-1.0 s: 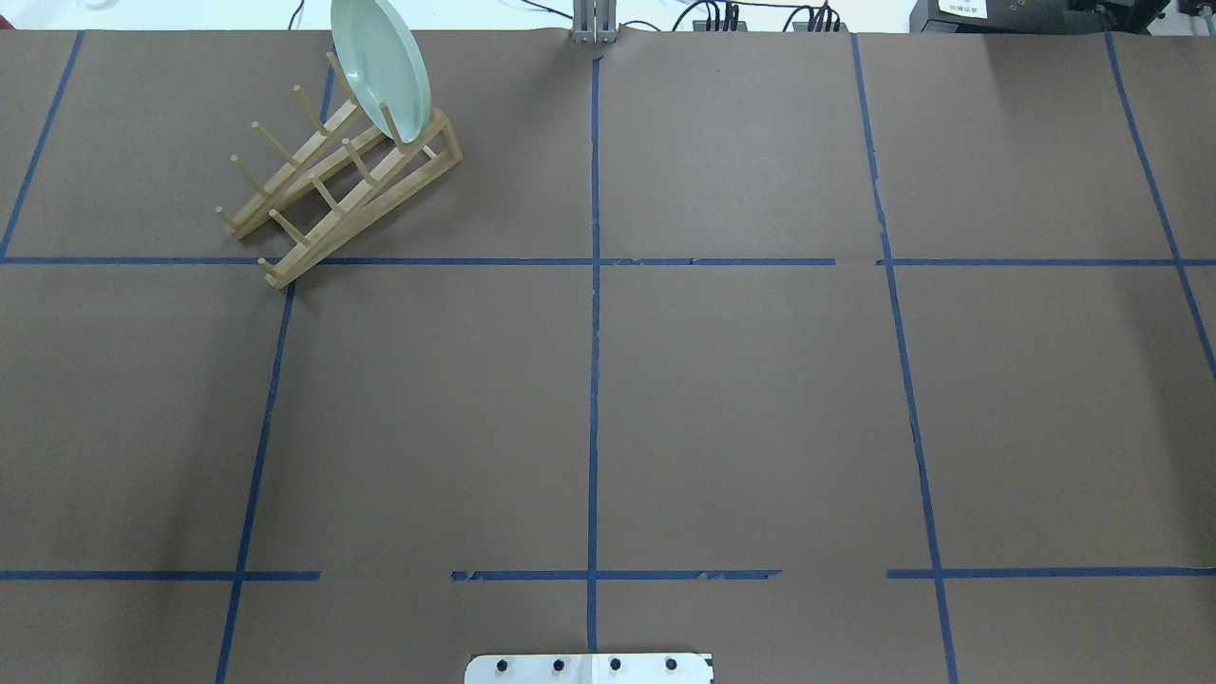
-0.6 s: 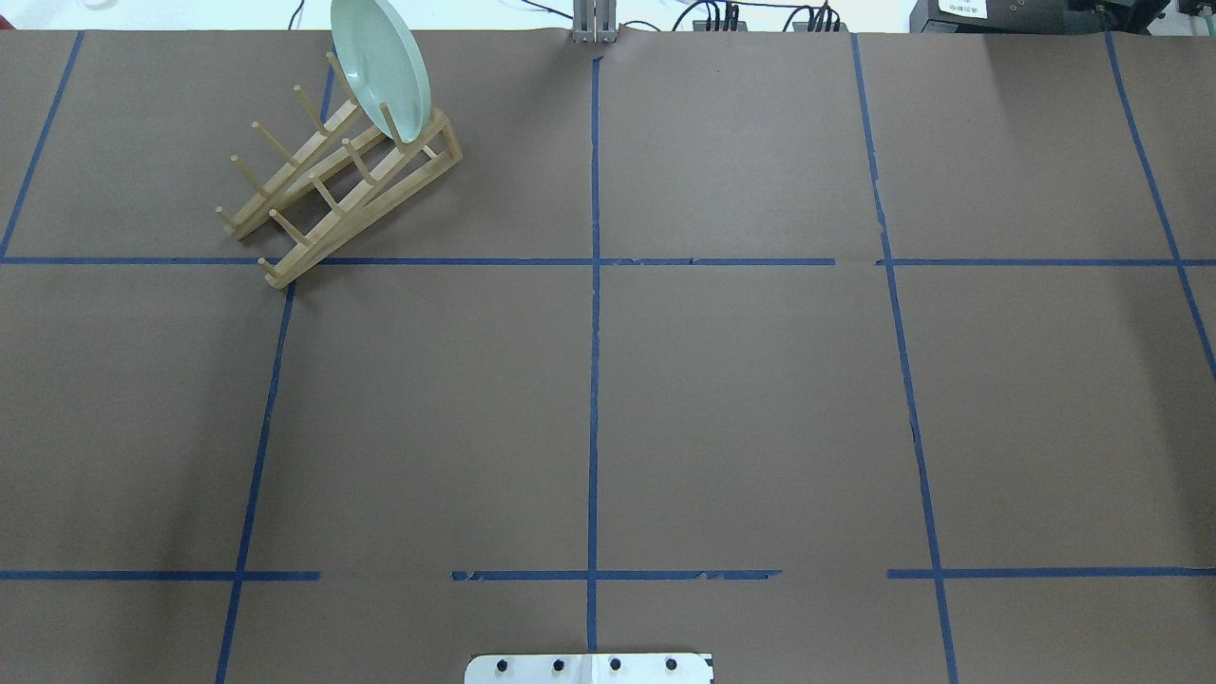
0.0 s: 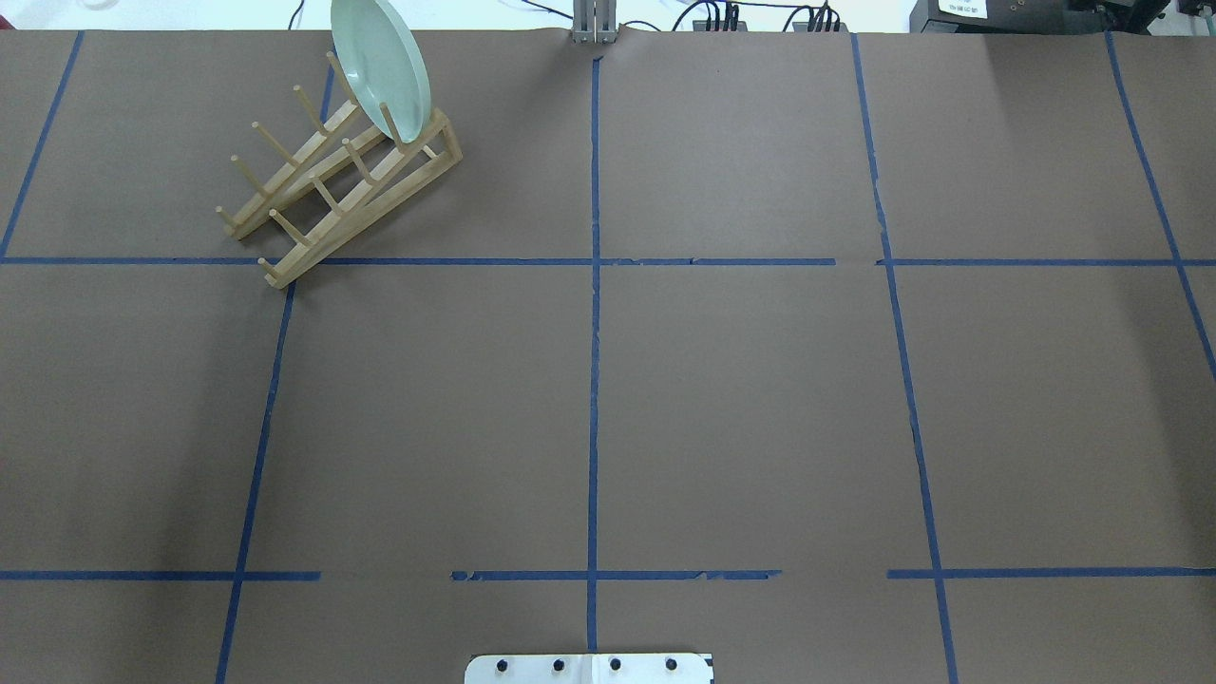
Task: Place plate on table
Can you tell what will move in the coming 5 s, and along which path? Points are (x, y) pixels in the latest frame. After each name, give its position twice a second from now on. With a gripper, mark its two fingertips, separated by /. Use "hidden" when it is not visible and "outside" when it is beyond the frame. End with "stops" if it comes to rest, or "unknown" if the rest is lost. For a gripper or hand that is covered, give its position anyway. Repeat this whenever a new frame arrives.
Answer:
pale green plate: (380, 63) (380, 63) (380, 63) (380, 63) (380, 63) (381, 63) (374, 55) (360, 39) (396, 186) (432, 313) (435, 391)
robot's left gripper: outside outside (126, 94)/(183, 50) (272, 19)/outside (342, 29)/outside (374, 19)/outside outside outside (424, 89)/(426, 87) (482, 278)/(484, 277) (497, 357)/(500, 356)

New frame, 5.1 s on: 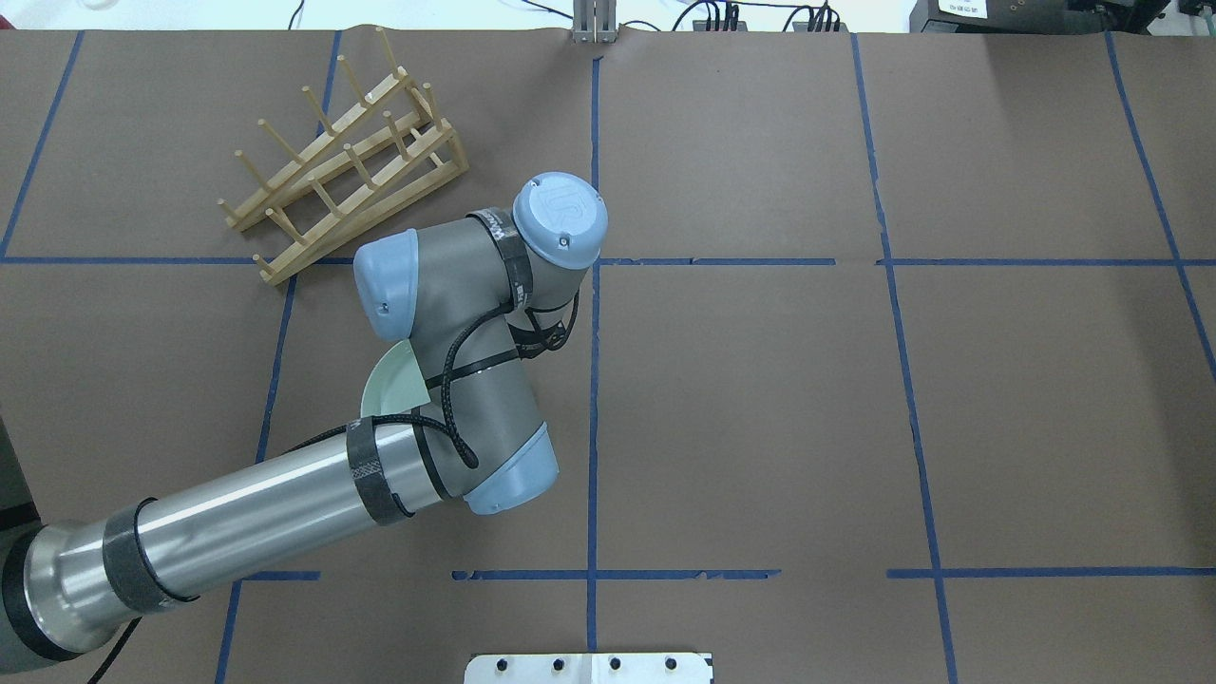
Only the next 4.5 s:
robot's left gripper: (497, 369)/(501, 368) (467, 342)/(510, 333) (247, 151)/(337, 146) outside outside outside outside outside outside outside

